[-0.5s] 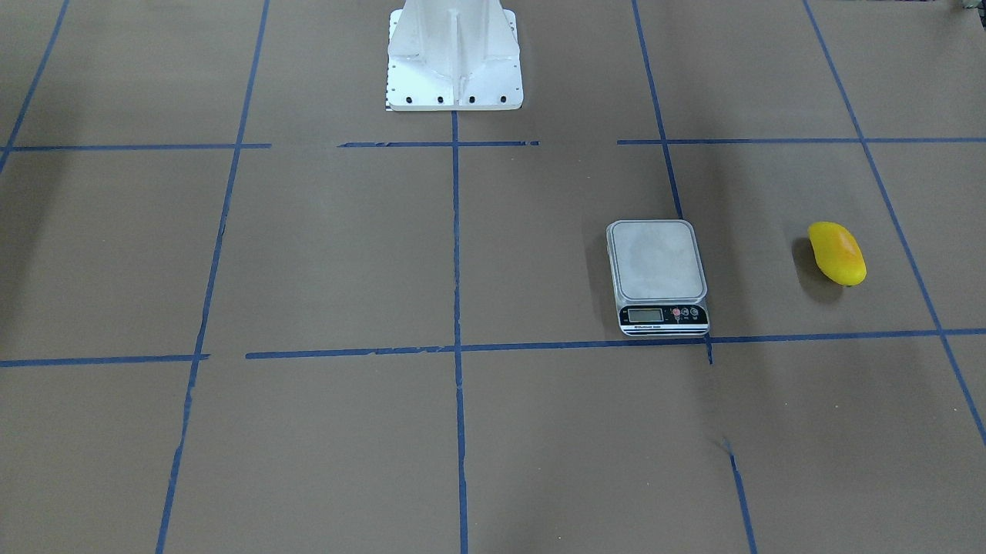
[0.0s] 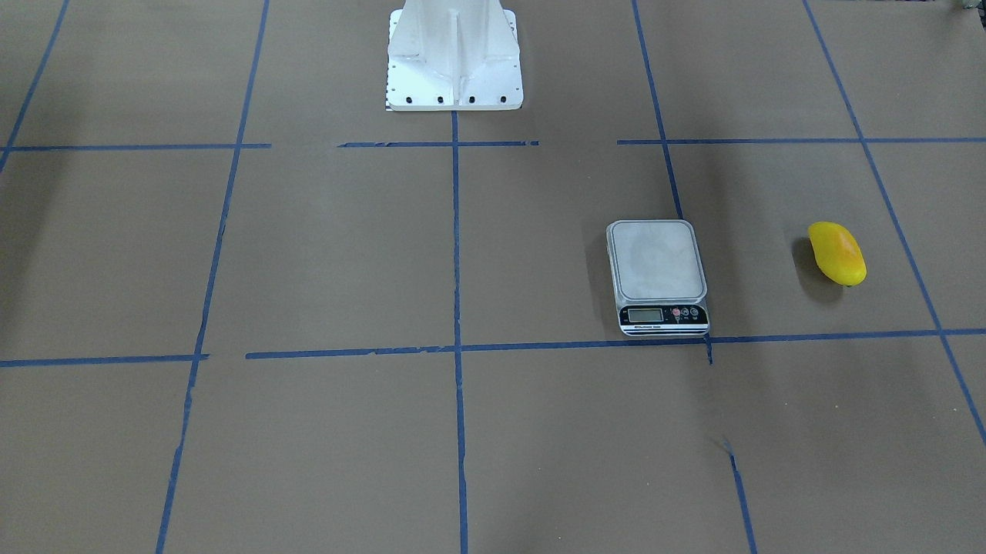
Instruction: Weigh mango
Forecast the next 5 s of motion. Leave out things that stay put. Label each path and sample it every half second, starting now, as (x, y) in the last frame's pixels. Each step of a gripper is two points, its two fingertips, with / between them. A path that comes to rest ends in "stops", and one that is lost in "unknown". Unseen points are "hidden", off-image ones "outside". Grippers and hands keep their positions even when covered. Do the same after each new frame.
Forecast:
yellow mango: (838, 252) (838, 252) (838, 252) (838, 253) (839, 253) (839, 254) (844, 240) (852, 213) (786, 227) (699, 243) (682, 251)
black robot gripper: outside outside (897, 242)/(954, 243) (883, 244)/(937, 244) (858, 248)/(905, 246) (832, 252)/(874, 248) (822, 239)/(863, 235) (827, 210)/(874, 207) (761, 227)/(808, 221) (677, 244)/(722, 239) (661, 249)/(706, 247)

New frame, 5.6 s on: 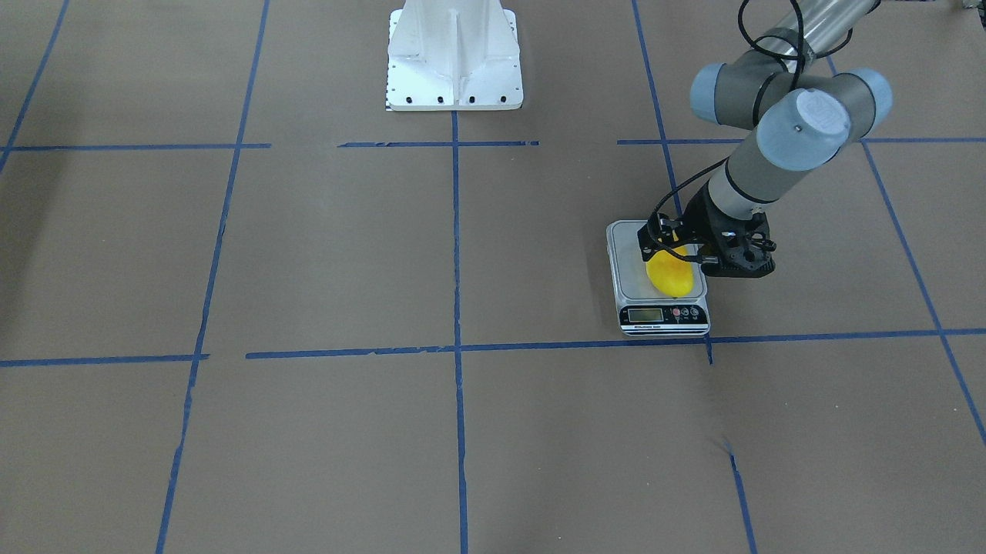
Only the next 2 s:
black robot gripper: (646, 255)/(692, 255) (782, 248)/(849, 251) outside outside outside

